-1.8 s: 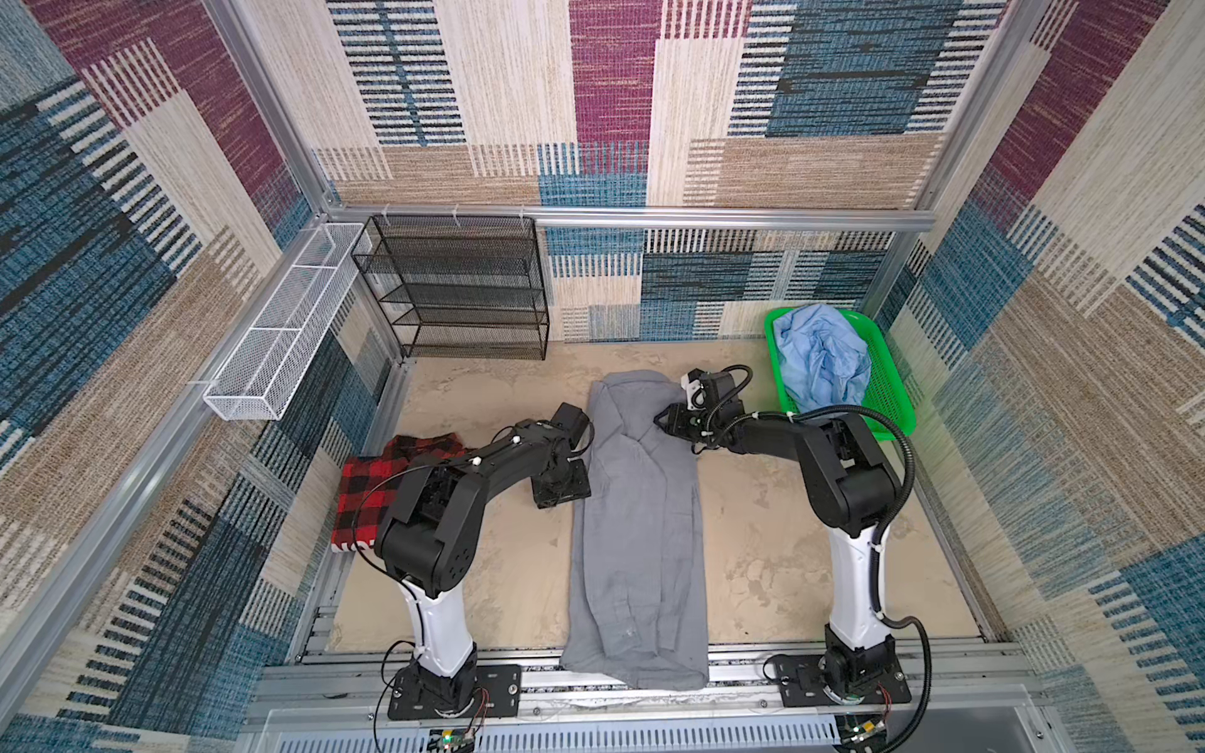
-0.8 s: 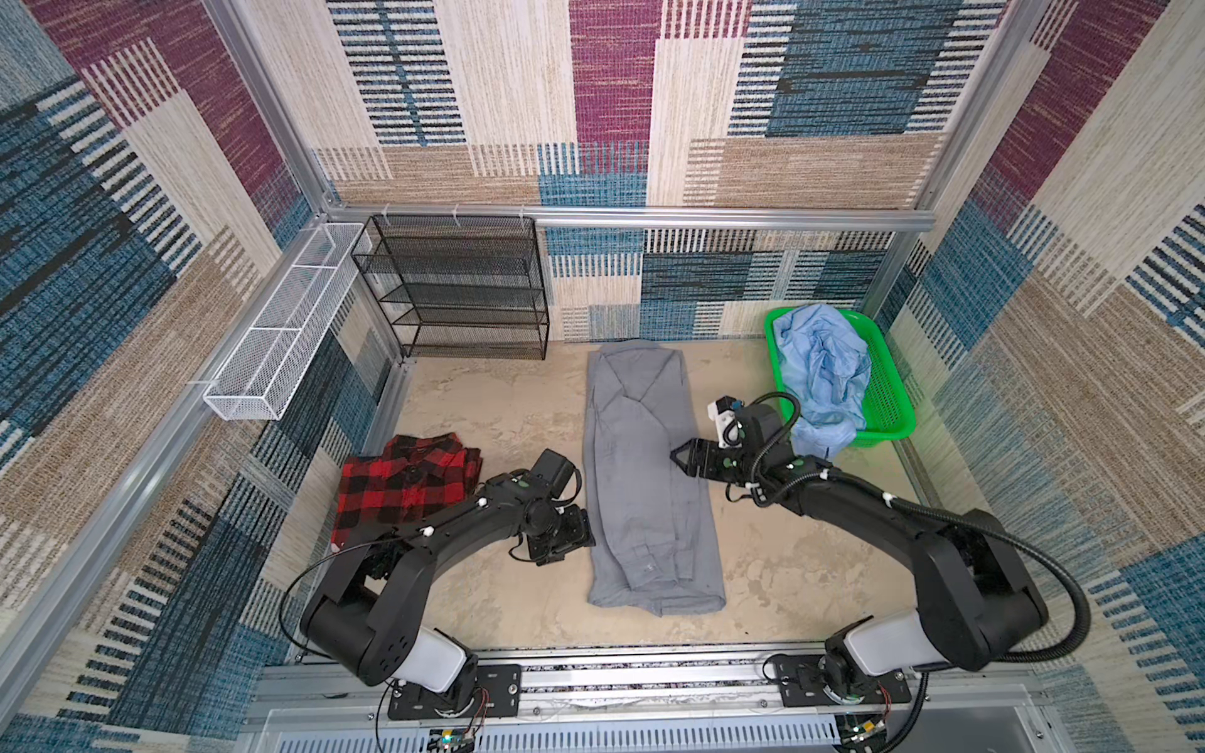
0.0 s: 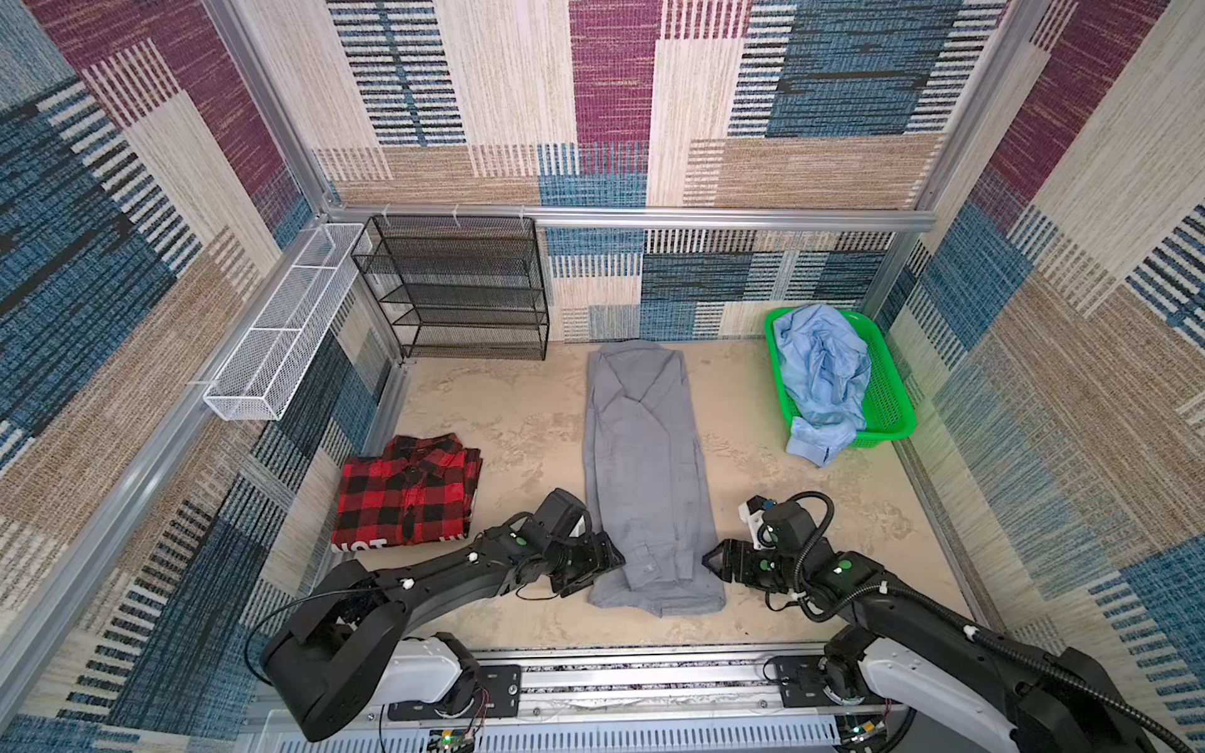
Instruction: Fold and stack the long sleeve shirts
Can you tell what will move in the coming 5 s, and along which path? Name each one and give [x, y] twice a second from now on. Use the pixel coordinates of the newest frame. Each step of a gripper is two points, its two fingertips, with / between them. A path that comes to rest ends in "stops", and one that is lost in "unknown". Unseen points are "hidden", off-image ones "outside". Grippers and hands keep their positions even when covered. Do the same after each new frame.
grey long sleeve shirt: [648, 486] [648, 486] [647, 487] [646, 489] [644, 485] [641, 473] [639, 460] [638, 448] [639, 445] [639, 460] [636, 481]
robot's left gripper: [592, 582]/[623, 564] [611, 587]/[637, 571] [627, 590]/[640, 582] [633, 589]/[635, 588] [624, 584]/[627, 583] [624, 558]/[626, 555] [617, 529]/[619, 526] [610, 516]/[612, 513] [610, 498]/[612, 495] [611, 552]/[614, 549] [602, 560]/[604, 557]
robot's right gripper: [703, 563]/[731, 570] [692, 571]/[714, 579] [696, 579]/[706, 584] [697, 578]/[698, 578] [693, 562]/[694, 563] [686, 545]/[686, 545] [678, 520]/[679, 520] [680, 510]/[680, 510] [681, 502]/[681, 502] [684, 537]/[685, 538] [685, 558]/[686, 558]

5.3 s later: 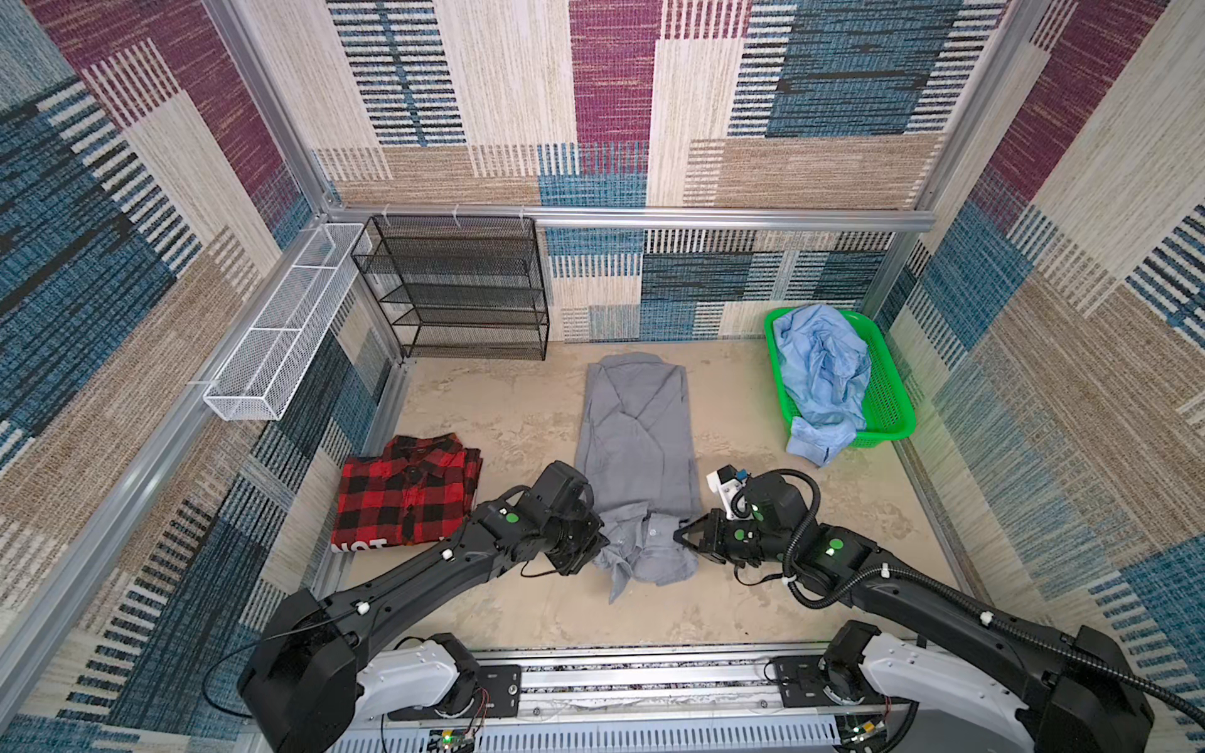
robot's left gripper: [605, 544]/[607, 541] [603, 522]/[605, 519] [603, 523]/[605, 520] [591, 530]/[607, 508] [576, 553]/[595, 527] [591, 577]/[609, 552] [615, 543]/[631, 520] [616, 494]/[630, 471] [613, 464]/[628, 443] [596, 415]/[613, 395] [532, 458]/[558, 444]
robot's right gripper: [675, 536]/[676, 537] [685, 525]/[686, 526] [685, 526]/[686, 527] [685, 519]/[692, 524] [686, 521]/[703, 533] [686, 531]/[703, 543] [678, 514]/[693, 524] [671, 482]/[686, 492] [677, 458]/[693, 468] [668, 458]/[683, 463] [600, 487]/[609, 486]

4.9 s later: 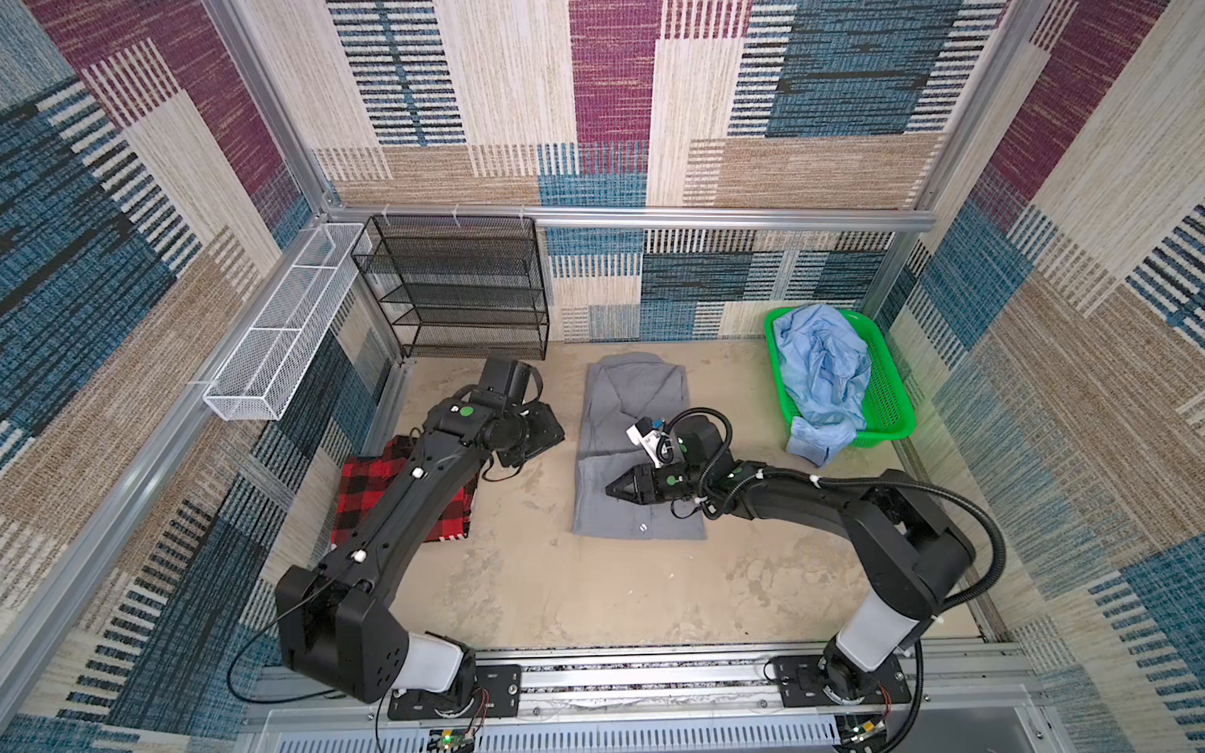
grey long sleeve shirt: [638, 450] [638, 449] [638, 448] [638, 448] [632, 457] [625, 467] [626, 468] [631, 473] [631, 473] [641, 477] [644, 478]
robot's left gripper: [539, 446]/[564, 432] [537, 502]/[562, 489] [566, 492]/[590, 480] [605, 481]/[626, 467] [600, 485]/[617, 470] [577, 492]/[598, 474] [591, 543]/[610, 523] [588, 502]/[609, 481] [595, 499]/[615, 480] [591, 495]/[612, 475] [550, 530]/[584, 510]
robot's right gripper: [606, 490]/[615, 490] [611, 464]/[619, 465] [606, 457]/[617, 457] [651, 473]/[667, 477] [655, 475]/[670, 479] [653, 483]/[666, 485] [630, 545]/[643, 549] [631, 503]/[644, 506] [650, 500]/[664, 506] [659, 490]/[674, 495] [677, 535]/[704, 539]

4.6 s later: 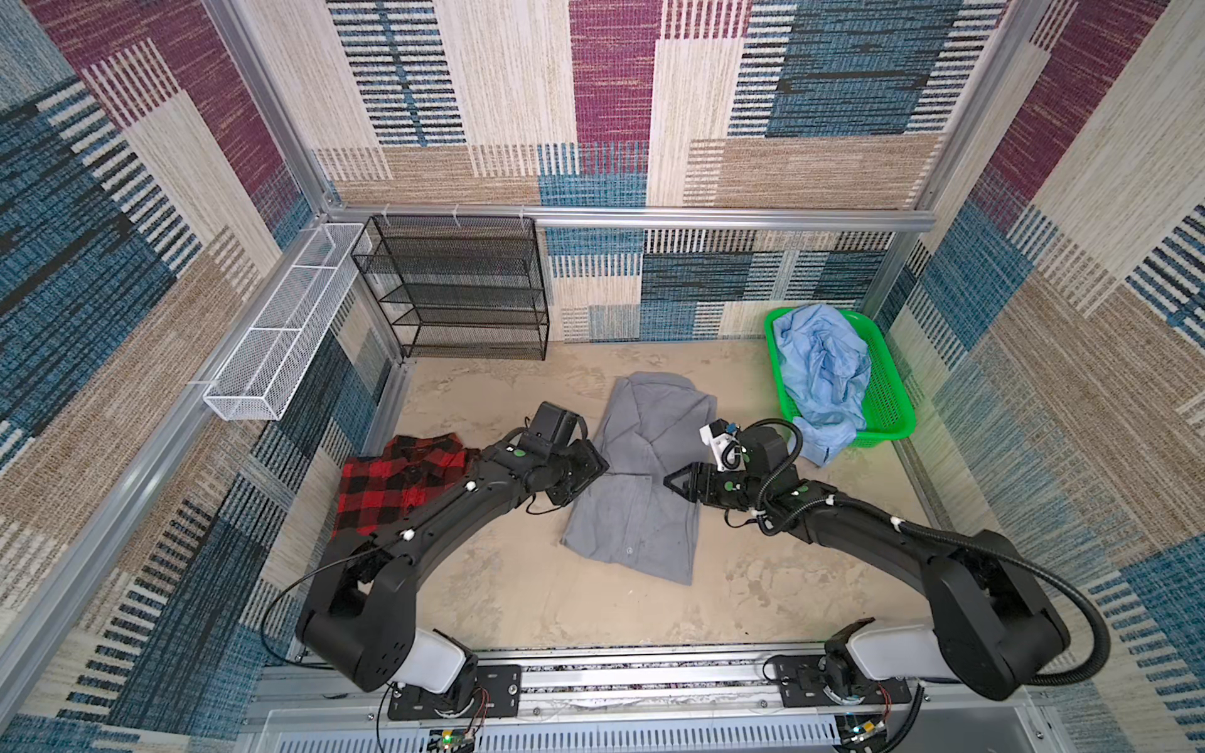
grey long sleeve shirt: [644, 478] [644, 478] [644, 478] [644, 478] [644, 479] [636, 505] [627, 534] [627, 535] [634, 537] [650, 542] [657, 545]
robot's left gripper: [583, 486]/[607, 466] [548, 544]/[582, 525] [550, 573]/[584, 554] [557, 569]/[590, 548] [559, 592]/[591, 570] [560, 590]/[592, 568] [522, 561]/[557, 537] [532, 562]/[568, 542] [531, 548]/[568, 530] [541, 480]/[577, 465] [525, 573]/[562, 549]
robot's right gripper: [665, 481]/[683, 486] [674, 547]/[701, 551] [680, 565]/[707, 575] [658, 490]/[687, 493] [669, 455]/[696, 459] [654, 506]/[678, 510] [627, 562]/[653, 569] [610, 497]/[635, 499] [626, 511]/[648, 515] [671, 515]/[689, 530] [675, 494]/[693, 510]

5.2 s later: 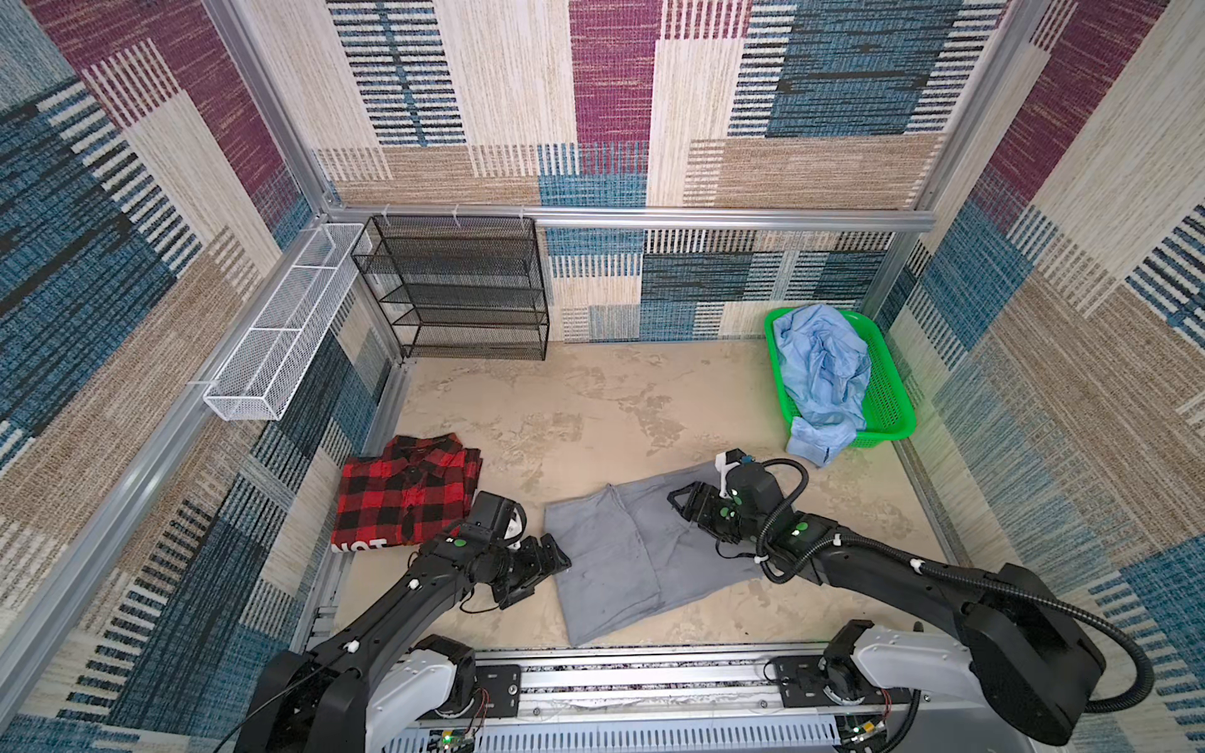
grey long sleeve shirt: [657, 546] [658, 545] [653, 545] [639, 546] [630, 544] [618, 546] [599, 546] [584, 546] [577, 547] [570, 548] [579, 540]
robot's left gripper: [534, 589]/[569, 564] [563, 577]/[594, 556] [562, 572]/[571, 567] [560, 551]/[563, 549] [551, 539]/[554, 537] [537, 534]/[540, 533] [530, 525]/[534, 524] [526, 520]/[530, 519] [494, 531]/[498, 531] [493, 523]/[497, 523] [509, 500]/[513, 502]
robot's right gripper: [668, 497]/[689, 510] [649, 518]/[670, 526] [641, 519]/[659, 526] [625, 528]/[644, 534] [623, 526]/[645, 532] [622, 535]/[646, 535] [591, 541]/[612, 539] [574, 542]/[594, 539] [579, 539]/[601, 535] [577, 528]/[599, 523] [632, 509]/[655, 509]

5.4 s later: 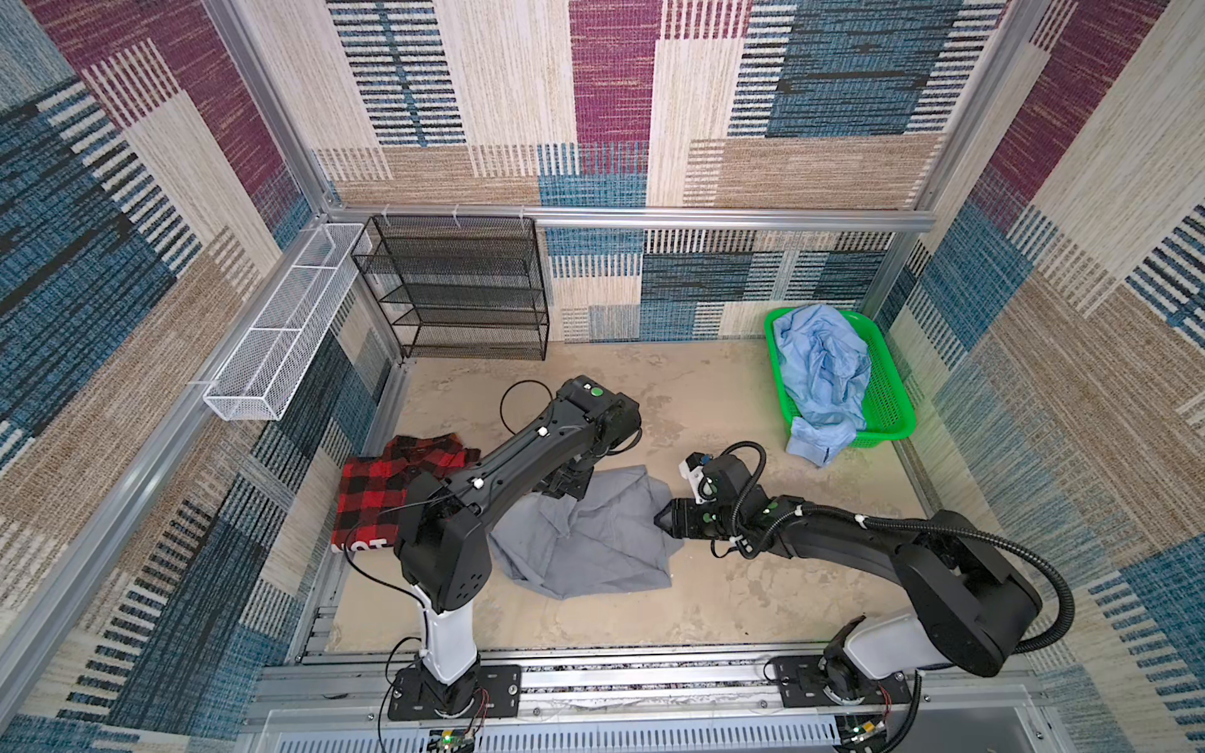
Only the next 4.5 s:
grey long sleeve shirt: [586, 535] [591, 534] [594, 532] [600, 528] [610, 519] [610, 519] [610, 518] [610, 518] [612, 520] [623, 527]
robot's left gripper: [535, 489]/[538, 491] [542, 493]/[545, 495] [544, 495]/[547, 496] [573, 498]/[576, 499] [603, 504]/[610, 507] [621, 474]/[636, 477] [573, 467]/[598, 470] [498, 520]/[527, 522] [521, 538]/[548, 540] [549, 542]/[574, 543]
robot's right gripper: [656, 520]/[678, 521] [649, 521]/[669, 522] [644, 524]/[662, 526] [641, 527]/[658, 529] [640, 530]/[657, 532] [641, 529]/[657, 531] [642, 508]/[659, 508] [615, 512]/[636, 509] [624, 512]/[626, 512] [645, 526]/[646, 526]

